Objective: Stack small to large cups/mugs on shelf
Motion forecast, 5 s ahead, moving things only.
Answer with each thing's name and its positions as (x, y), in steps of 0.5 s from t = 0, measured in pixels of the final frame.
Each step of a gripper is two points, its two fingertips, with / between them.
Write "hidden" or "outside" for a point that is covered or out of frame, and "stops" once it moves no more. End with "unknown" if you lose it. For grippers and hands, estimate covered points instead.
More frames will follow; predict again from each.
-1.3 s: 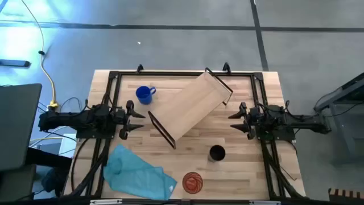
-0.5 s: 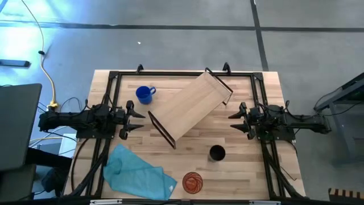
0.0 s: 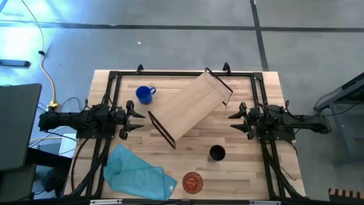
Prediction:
robot's left gripper: (145, 118)/(144, 126) (145, 118)/(144, 126) (146, 114)/(145, 122) (146, 115)/(145, 122) (146, 115)/(144, 120) (145, 115)/(143, 119) (139, 110)/(135, 113) (141, 113)/(137, 116) (118, 88)/(120, 93) (123, 91)/(128, 95) (129, 94)/(135, 94)
robot's right gripper: (230, 126)/(228, 118) (230, 126)/(228, 118) (230, 126)/(228, 118) (231, 121)/(229, 115) (232, 117)/(229, 114) (229, 115)/(228, 112) (229, 116)/(227, 113) (229, 116)/(227, 113) (232, 112)/(230, 109) (249, 101)/(246, 95) (234, 98)/(232, 93)

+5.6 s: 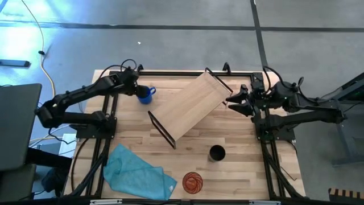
blue mug: (145, 95) (145, 95) (145, 95) (146, 95) (149, 85) (152, 73) (164, 87) (172, 103) (172, 110) (170, 113) (171, 115)
robot's left gripper: (136, 89)/(142, 91) (134, 86)/(140, 88) (135, 91)/(141, 93) (138, 92)/(139, 92) (140, 82)/(140, 82) (144, 63)/(144, 63) (162, 78)/(162, 78) (173, 94)/(173, 94) (172, 100)/(172, 100) (170, 104)/(170, 104) (171, 105)/(171, 105)

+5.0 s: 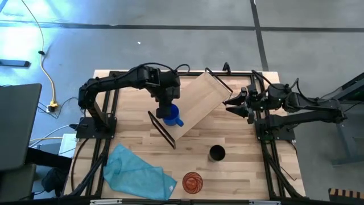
robot's left gripper: (171, 105)/(171, 105) (173, 106)/(173, 106) (174, 108)/(174, 108) (174, 109)/(174, 109) (175, 107)/(175, 109) (175, 107)/(175, 108) (176, 106)/(175, 110) (176, 103)/(175, 109) (172, 87)/(171, 94) (151, 83)/(151, 90) (149, 85)/(149, 92)
robot's right gripper: (225, 109)/(224, 103) (225, 109)/(224, 103) (225, 109)/(224, 104) (225, 110)/(224, 104) (225, 110)/(224, 104) (225, 110)/(224, 104) (225, 110)/(224, 104) (225, 110)/(224, 104) (226, 114)/(225, 109) (228, 136)/(226, 131) (223, 149)/(224, 143)

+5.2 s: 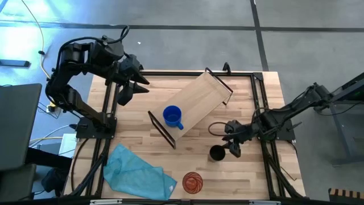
dark metal cup: (217, 154) (216, 154) (216, 154) (216, 152) (216, 142) (217, 132) (214, 122) (206, 111) (198, 100) (195, 98) (194, 99)
robot's right gripper: (221, 147)/(222, 140) (219, 150)/(220, 143) (217, 148)/(218, 142) (217, 150)/(218, 145) (216, 146)/(216, 145) (220, 133)/(220, 133) (222, 106)/(222, 106) (212, 88)/(212, 88) (202, 89)/(202, 89) (199, 89)/(199, 89) (197, 91)/(197, 91)

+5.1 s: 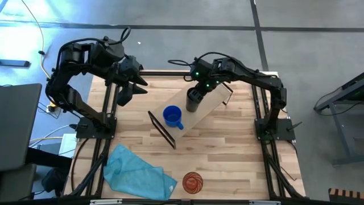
robot's right gripper: (197, 91)/(197, 91) (198, 91)/(198, 91) (197, 91)/(198, 91) (196, 92)/(197, 90) (195, 91)/(197, 90) (195, 92)/(196, 91) (194, 93)/(198, 88) (198, 89)/(201, 84) (213, 106)/(214, 101) (222, 138)/(220, 131) (212, 155)/(211, 148)

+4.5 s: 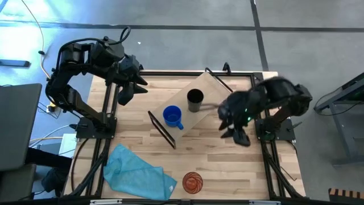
robot's left gripper: (147, 85)/(147, 92) (149, 86)/(150, 92) (148, 105)/(147, 112) (128, 105)/(126, 112) (136, 115)/(134, 122) (142, 117)/(140, 124) stops
robot's right gripper: (222, 138)/(220, 131) (212, 155)/(211, 148) (199, 167)/(197, 159) (198, 173)/(198, 165) (201, 170)/(203, 161) (204, 184)/(203, 176) (204, 189)/(202, 179) outside/(210, 197) (259, 197)/(250, 185) (279, 175)/(270, 164) (257, 189)/(249, 178)

